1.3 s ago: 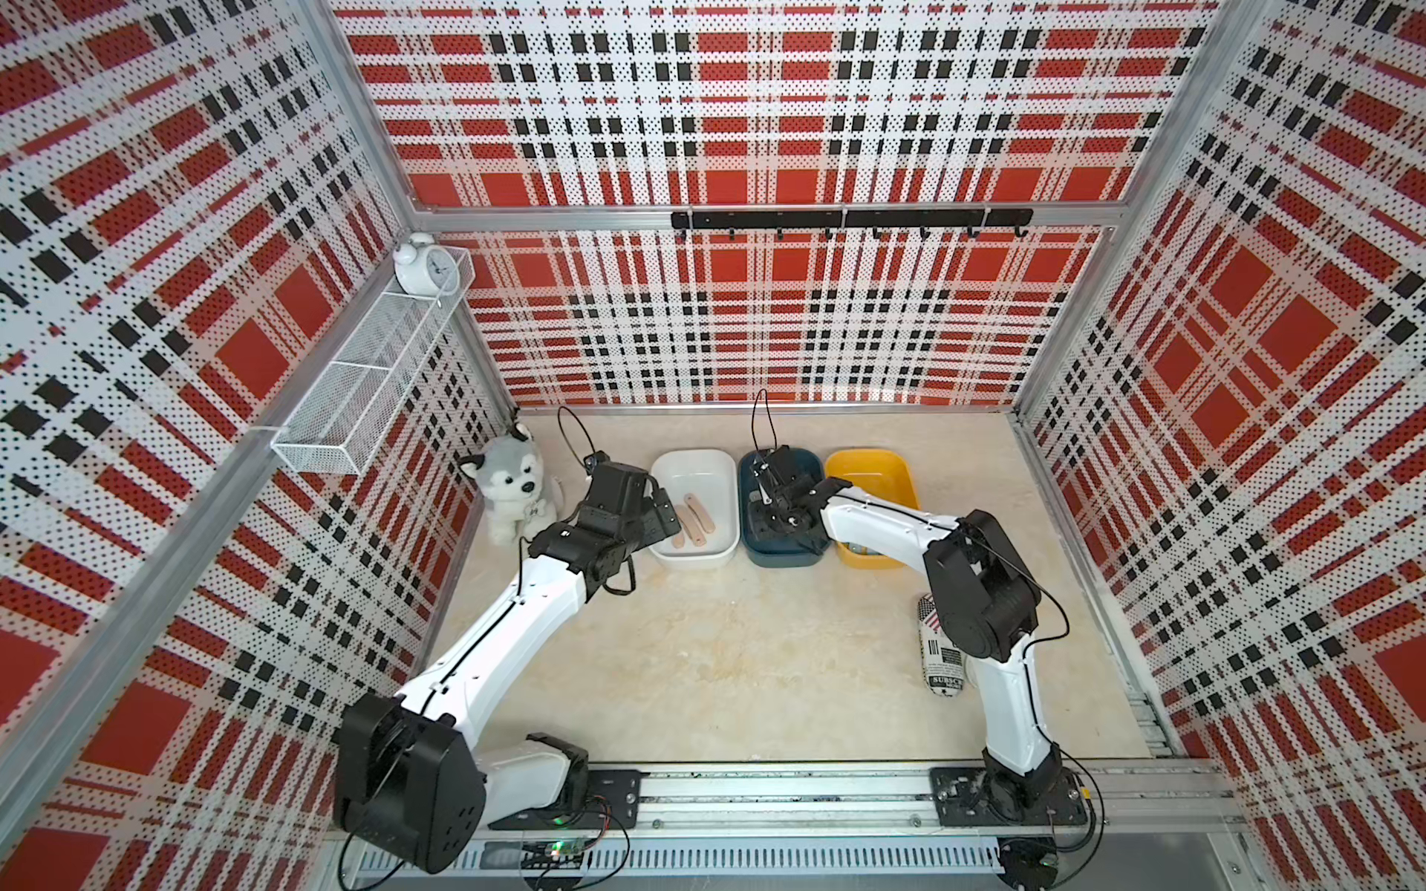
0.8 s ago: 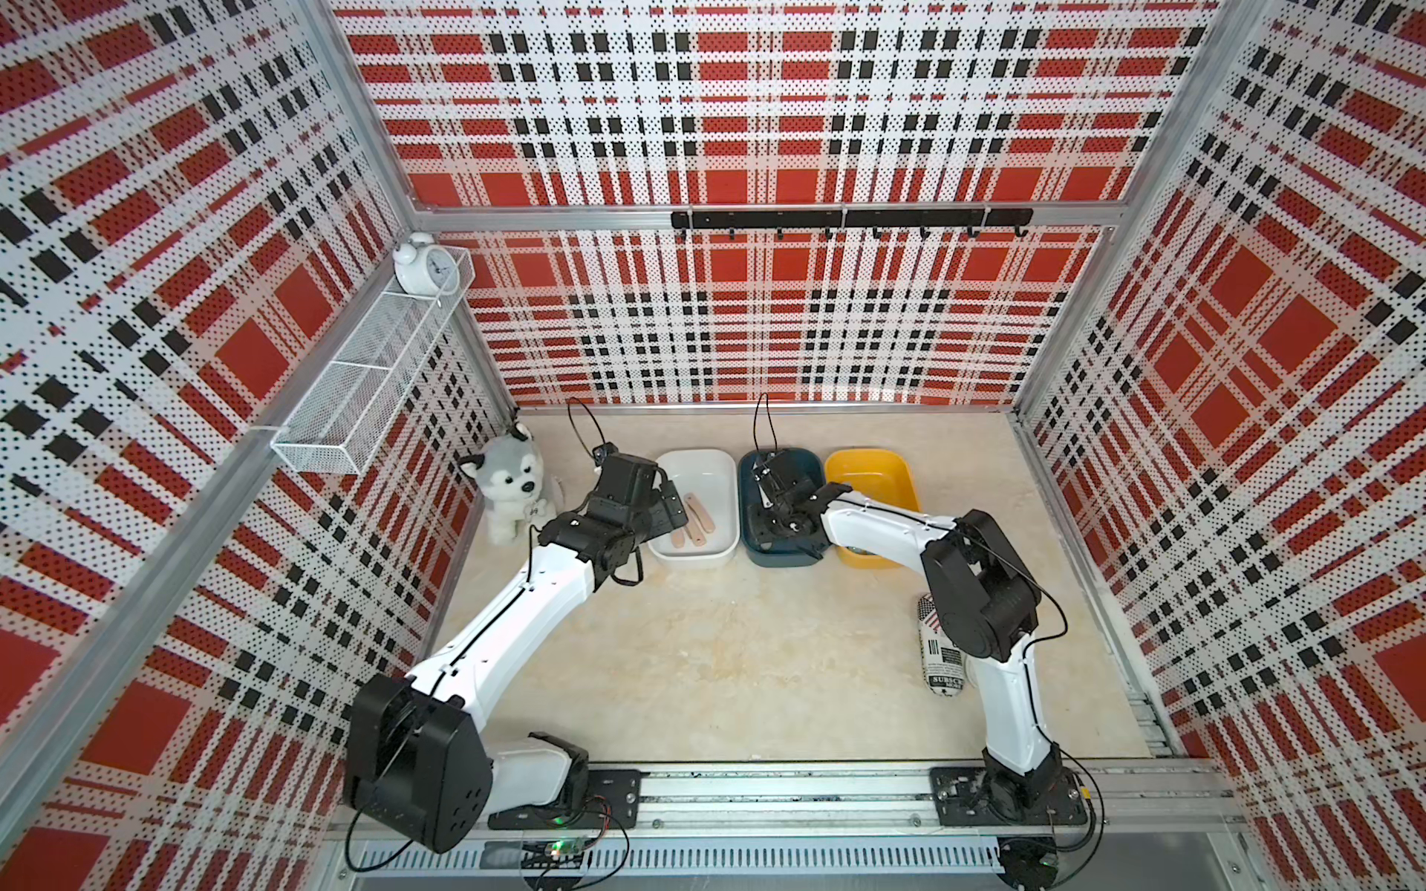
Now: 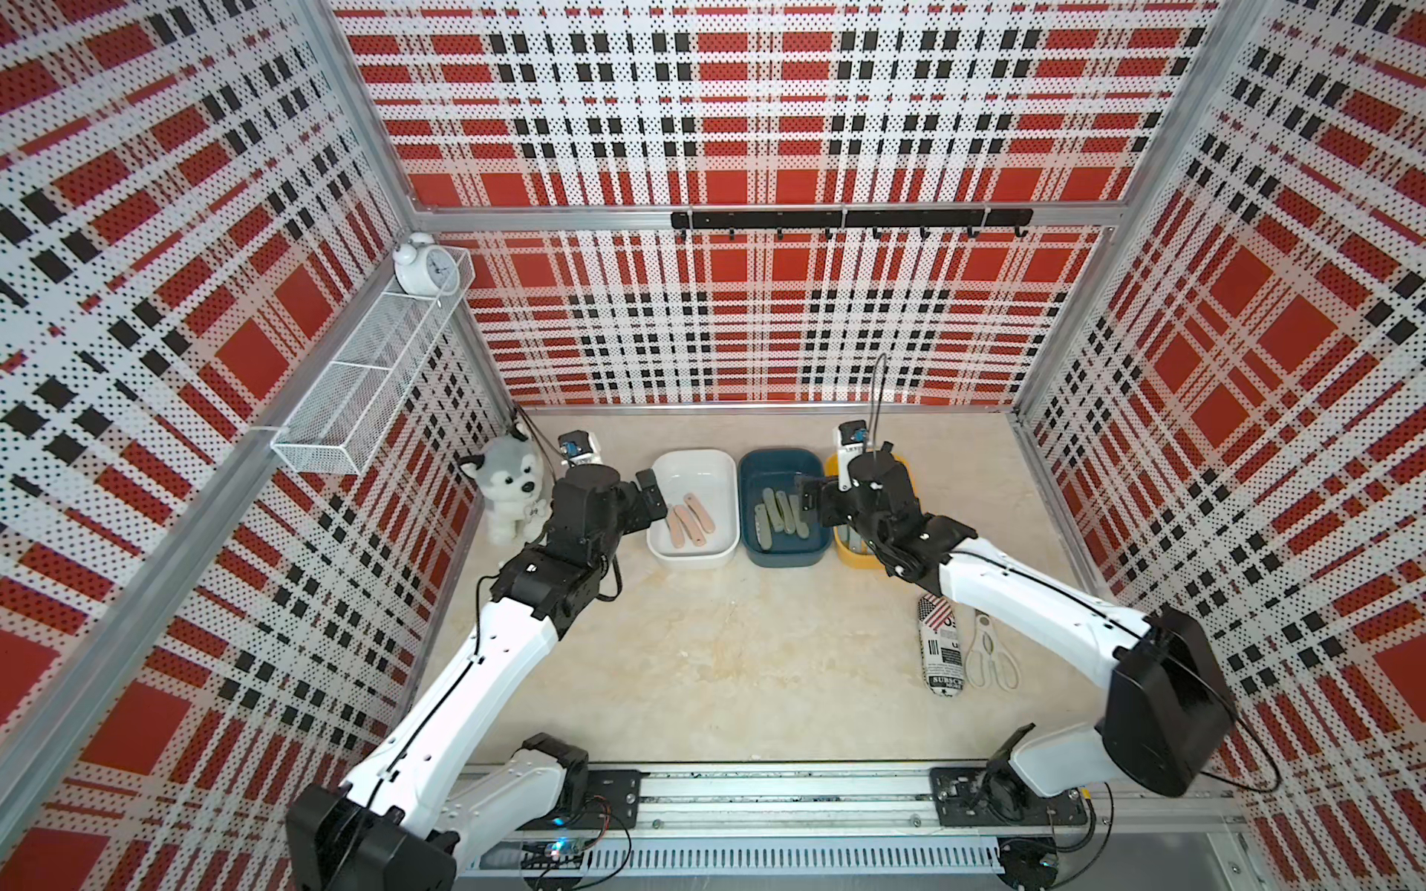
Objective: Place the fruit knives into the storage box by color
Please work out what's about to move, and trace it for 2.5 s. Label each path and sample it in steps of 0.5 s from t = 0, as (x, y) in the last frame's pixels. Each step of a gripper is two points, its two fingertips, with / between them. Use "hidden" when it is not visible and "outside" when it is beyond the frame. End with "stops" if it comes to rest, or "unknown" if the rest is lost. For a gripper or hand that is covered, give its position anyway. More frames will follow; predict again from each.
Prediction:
left gripper: (626, 479)/(653, 472) (562, 507)/(620, 499) (527, 524)/(598, 510) (533, 526)/(604, 515) stops
right gripper: (802, 486)/(833, 477) (899, 492)/(961, 498) (939, 517)/(1010, 528) (942, 510)/(1012, 521) stops

